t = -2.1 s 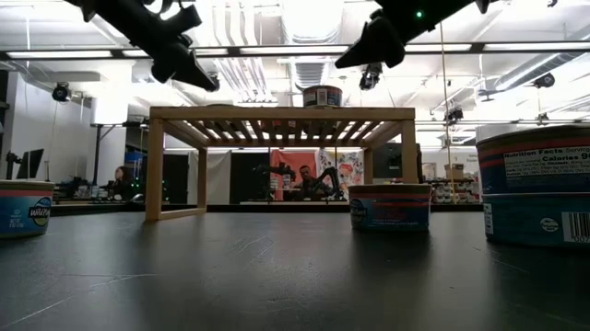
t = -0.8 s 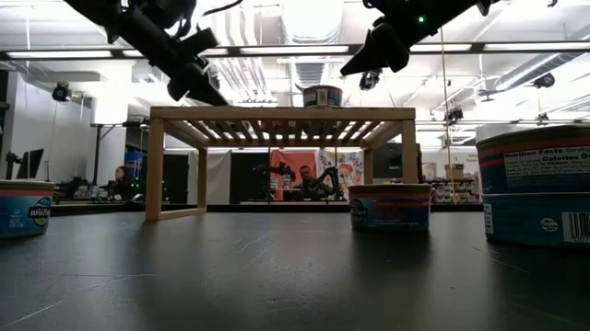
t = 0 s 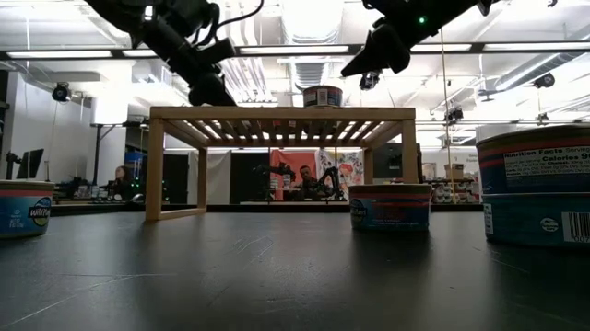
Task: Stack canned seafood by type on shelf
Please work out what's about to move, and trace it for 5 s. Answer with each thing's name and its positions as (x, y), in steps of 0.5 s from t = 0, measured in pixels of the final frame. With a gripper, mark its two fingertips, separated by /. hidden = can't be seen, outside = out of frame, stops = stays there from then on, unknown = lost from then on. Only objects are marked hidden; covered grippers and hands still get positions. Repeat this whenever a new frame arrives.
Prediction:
blue and pink salmon can: (390, 208) (390, 208) (390, 208) (390, 208) (390, 208) (390, 208) (390, 208) (390, 208) (381, 208) (335, 209) (308, 210)
left gripper: (233, 110)/(236, 109) (230, 89)/(232, 88) (236, 51)/(238, 50) (217, 26)/(218, 25) (224, 33)/(224, 33) (232, 33)/(232, 34) (237, 48)/(237, 49) (236, 53)/(236, 54) (235, 55)/(235, 56) (234, 56)/(234, 57) (230, 52)/(230, 52)
right gripper: (344, 74)/(342, 73) (347, 78)/(344, 76) (348, 76)/(346, 74) (369, 74)/(366, 72) (410, 88)/(406, 86) (483, 91)/(478, 89) (466, 109)/(461, 108) (407, 160)/(403, 158) (390, 181)/(385, 179) (345, 183)/(340, 181) (311, 177)/(306, 176)

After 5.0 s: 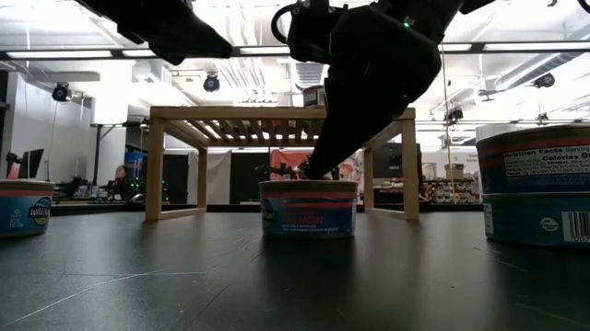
blue and pink salmon can: (308, 210) (308, 210) (308, 210) (308, 210) (308, 210) (309, 210) (310, 210) (311, 210) (310, 209) (295, 198) (282, 187)
left gripper: (230, 52)/(230, 52) (251, 93)/(252, 93) (272, 134)/(274, 133) (274, 149)/(276, 147) (275, 161)/(277, 159) (276, 168)/(278, 166) (277, 175)/(279, 173) (277, 178)/(279, 176) (276, 178)/(278, 177) (261, 199)/(263, 197) (253, 213)/(255, 212)
right gripper: (311, 177)/(306, 176) (310, 155)/(306, 154) (309, 133)/(305, 131) (355, 155)/(351, 154) (336, 142)/(333, 140) (340, 149)/(336, 146) (343, 156)/(339, 152) (344, 159)/(339, 154) (346, 160)/(340, 154) (348, 157)/(348, 162) (335, 150)/(347, 168)

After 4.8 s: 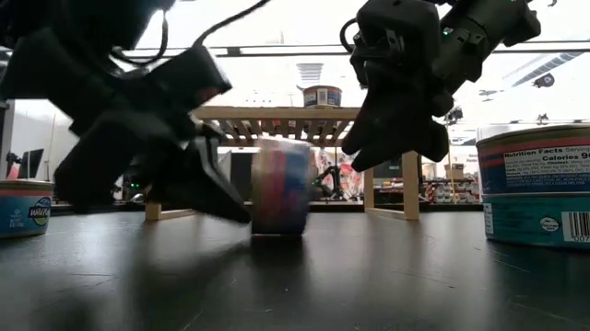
blue and pink salmon can: (281, 188) (284, 187) (287, 187) (283, 186) (296, 185) (324, 155) (324, 111) (306, 71) (289, 30) (286, 21) (289, 13)
left gripper: (247, 220)/(250, 218) (261, 204)/(263, 202) (275, 188)/(277, 186) (279, 182)/(281, 180) (278, 181)/(280, 179) (266, 125)/(267, 124) (254, 71)/(255, 71) (247, 42)/(248, 43) (241, 14)/(242, 15) (251, 16)/(252, 20) (262, 4)/(265, 13)
right gripper: (347, 152)/(355, 168) (317, 146)/(336, 168) (288, 141)/(316, 168) (281, 160)/(313, 174) (303, 177)/(330, 175) (330, 151)/(353, 148) (331, 106)/(349, 110) (316, 62)/(327, 74) (301, 17)/(306, 39) (300, 11)/(305, 31) (303, 6)/(306, 24)

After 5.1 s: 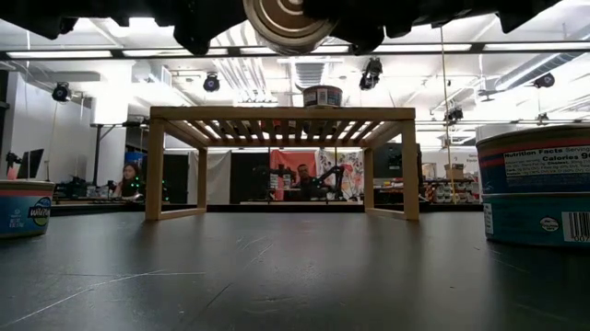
blue and pink salmon can: (289, 12) (287, 14) (285, 17) (282, 13) (280, 9) (277, 6) (263, 15) (249, 25) (239, 30) (247, 13) (254, 0)
left gripper: (265, 1)/(268, 11) (265, 6)/(268, 17) (265, 11)/(268, 22) (265, 7)/(268, 18) (265, 4)/(268, 15) (265, 0)/(268, 11) (260, 6)/(259, 23) (256, 12)/(249, 34) (253, 17)/(242, 43) outside outside
right gripper: (303, 6)/(307, 23) (301, 9)/(304, 25) (298, 12)/(301, 28) (295, 8)/(298, 23) (293, 5)/(296, 19) (290, 1)/(294, 15) outside outside outside outside outside

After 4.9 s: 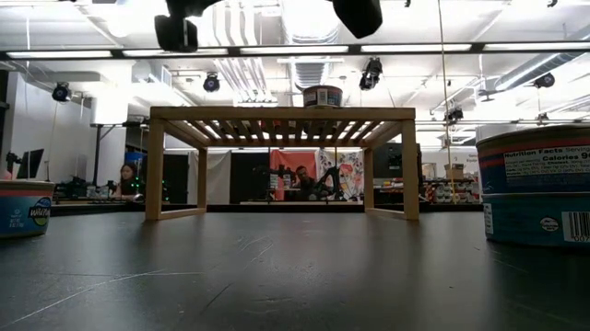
blue and pink salmon can: (254, 0) hidden hidden hidden (311, 15) (339, 62) (353, 86) (358, 91) (361, 94) (361, 99) (360, 101)
left gripper: outside outside (279, 0)/(271, 0) (274, 0)/(263, 0) (251, 0)/(245, 8) (241, 0)/(237, 30) (234, 9)/(228, 43) (233, 12)/(226, 47) (233, 13)/(226, 47) (235, 17)/(227, 51) (236, 20)/(228, 53)
right gripper: outside outside outside outside (316, 12)/(309, 9) (343, 58)/(337, 55) (356, 83)/(351, 80) (359, 90)/(355, 87) (362, 96)/(358, 91) stops

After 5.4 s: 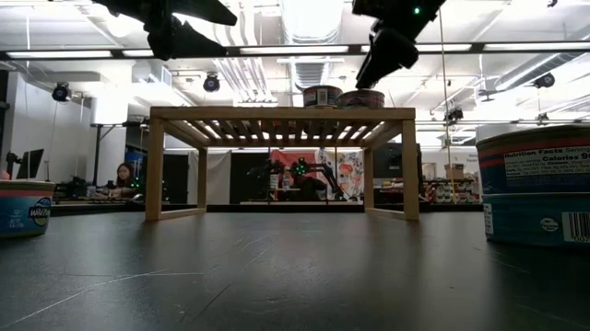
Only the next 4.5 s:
left gripper: (236, 20)/(228, 53) (234, 22)/(228, 57) (231, 28)/(226, 60) (229, 31)/(224, 61) stops
right gripper: (360, 88)/(356, 85) (362, 79)/(359, 78) (365, 85)/(362, 83) (364, 90)/(362, 88) (365, 95)/(362, 93) (365, 99)/(362, 97) (366, 100)/(364, 98) (367, 102)/(364, 100) (364, 98)/(361, 97) (391, 82)/(388, 80)

